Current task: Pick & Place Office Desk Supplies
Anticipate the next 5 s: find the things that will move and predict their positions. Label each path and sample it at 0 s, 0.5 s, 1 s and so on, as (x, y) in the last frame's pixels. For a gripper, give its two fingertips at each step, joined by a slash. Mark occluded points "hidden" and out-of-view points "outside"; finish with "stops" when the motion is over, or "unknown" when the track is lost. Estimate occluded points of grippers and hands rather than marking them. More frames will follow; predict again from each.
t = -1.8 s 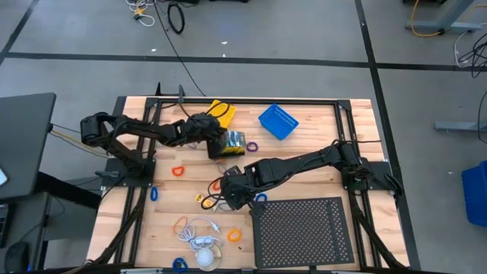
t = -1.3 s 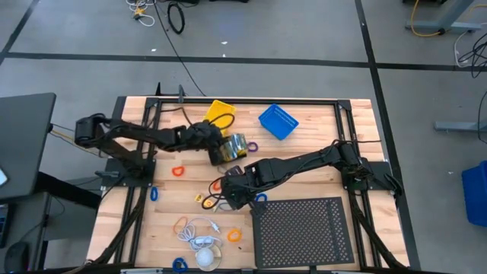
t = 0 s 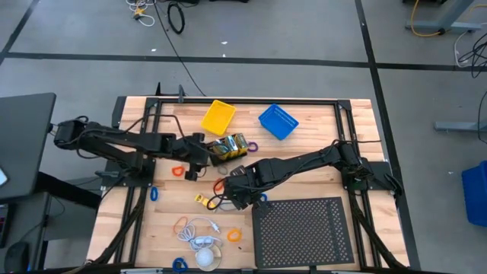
black tray: (228, 152) (229, 151) (228, 148) (225, 142) (221, 135) (224, 141) (226, 144) (226, 143) (229, 144) (231, 146) (235, 159)
battery pack: (239, 144) (240, 143) (237, 140) (229, 132) (221, 123) (226, 130) (230, 135) (230, 133) (231, 135) (233, 136) (234, 146)
battery pack: (226, 148) (227, 147) (225, 144) (220, 138) (215, 132) (218, 139) (222, 144) (225, 143) (227, 145) (229, 148) (231, 157)
yellow basket: (218, 117) (218, 117) (217, 116) (213, 114) (209, 112) stops
robot's left gripper: (212, 154)/(210, 165) (212, 152)/(209, 162) (213, 150)/(212, 153) (212, 148)/(212, 149) (210, 148)/(210, 148) (214, 157)/(213, 163) (216, 154)/(214, 162) (221, 152)/(221, 153) (221, 157)/(221, 158) (228, 163)/(228, 163) (234, 180)/(234, 180)
robot's right gripper: (246, 198)/(246, 197) (247, 198)/(247, 197) (249, 198)/(248, 197) (249, 198)/(248, 197) (248, 198)/(248, 197) (248, 198)/(248, 197) (248, 198)/(247, 197) (250, 199)/(249, 198) (251, 196)/(251, 196) (265, 187)/(265, 187) (273, 193)/(273, 193)

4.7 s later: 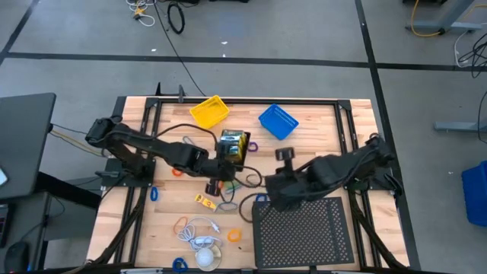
black tray: (234, 150) (235, 164) (253, 177) (262, 193) (268, 204) (272, 208) (274, 215) (276, 219) (274, 220) stops
battery pack: (234, 139) (234, 151) (251, 161) (260, 177) (268, 187) (273, 192) (277, 200) (280, 207) (281, 209) stops
battery pack: (231, 149) (231, 162) (248, 174) (257, 188) (263, 199) (267, 204) (269, 212) (271, 218) (270, 222) (269, 227) (269, 228)
robot's left gripper: (232, 169)/(232, 169) (233, 184)/(233, 184) (248, 199)/(247, 199) (260, 216)/(260, 216) (260, 231)/(260, 231) (260, 233)/(260, 233) (260, 237)/(259, 237) (260, 238)/(257, 240) (260, 234)/(253, 242) (246, 210)/(240, 220) (233, 204)/(228, 214)
robot's right gripper: (275, 176)/(275, 176) (280, 193)/(280, 193) (302, 173)/(302, 173) (300, 173)/(300, 173) stops

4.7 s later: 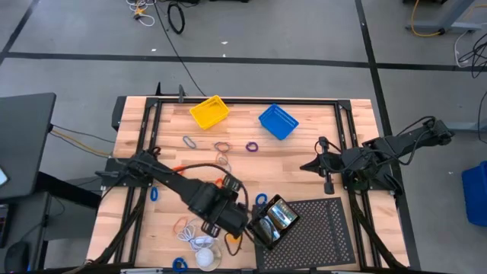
yellow glue bottle: hidden hidden (205, 202) (205, 202) (205, 202) hidden hidden (237, 198) (241, 205) (247, 217) (253, 228)
robot's left gripper: (231, 200)/(226, 210) (225, 192)/(222, 203) (208, 184)/(205, 194) (206, 191)/(201, 201) (207, 193)/(203, 202) (205, 188)/(204, 190) (212, 179)/(211, 181) (228, 175)/(227, 177) (244, 212)/(244, 215) (256, 237)/(255, 240) (258, 230)/(257, 233)

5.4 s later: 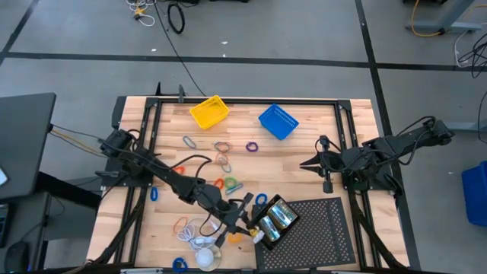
yellow glue bottle: (256, 234) (259, 232) (261, 234) (263, 236) (263, 236) (263, 236) (263, 236) (263, 236) (263, 236) (265, 237) (268, 241)
robot's left gripper: (260, 235)/(258, 237) (263, 233)/(262, 235) (264, 230)/(258, 240) (262, 224)/(255, 235) (240, 214)/(240, 214) (239, 210)/(239, 210) (242, 216)/(242, 216) (246, 221)/(246, 221) (245, 227)/(245, 227) (246, 231)/(246, 231) (250, 239)/(250, 239)
robot's right gripper: (300, 167)/(300, 165) (299, 167)/(299, 165) (299, 167)/(299, 165) (299, 167)/(299, 164) (301, 183)/(301, 183) (311, 220)/(311, 220) (297, 224)/(297, 224) (295, 221)/(295, 221) (294, 220)/(294, 220) (293, 217)/(293, 217) (290, 213)/(290, 213)

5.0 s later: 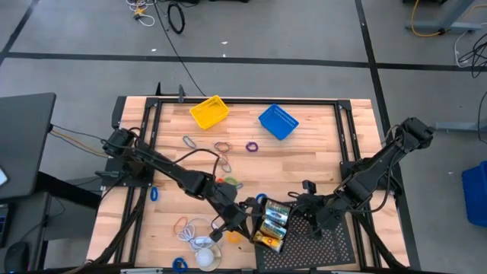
robot's left gripper: (250, 239)/(250, 239) (252, 242)/(252, 242) (251, 241)/(251, 241) (251, 243)/(251, 243) (255, 245)/(255, 245) (255, 245)/(255, 245) (251, 226)/(251, 226) (247, 175)/(247, 175) (228, 144)/(228, 145) (229, 139)/(231, 147) (231, 141)/(232, 147)
robot's right gripper: (290, 213)/(290, 213) (289, 211)/(289, 211) (288, 211)/(288, 211) (287, 210)/(287, 210) (286, 209)/(286, 209) (284, 208)/(284, 208) (287, 195)/(287, 195) (291, 183)/(291, 183) (314, 171)/(313, 168) (321, 160)/(320, 150) (318, 161)/(318, 150)

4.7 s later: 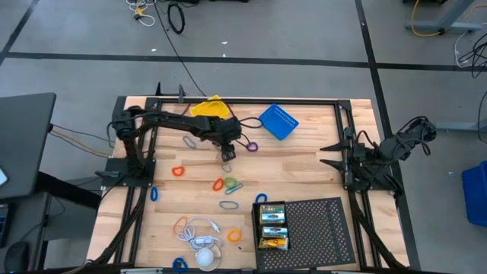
thin orange rubber band: (221, 147) (221, 147) hidden hidden hidden hidden hidden hidden hidden (212, 118) (212, 118)
robot's left gripper: (230, 139)/(232, 147) (231, 142)/(232, 144) (235, 139)/(235, 140) (224, 123)/(224, 123) (214, 112)/(215, 113) (213, 109)/(217, 116) (203, 111)/(207, 119) (210, 138)/(213, 145) (233, 141)/(235, 148) (232, 147)/(233, 155) (232, 152)/(233, 157)

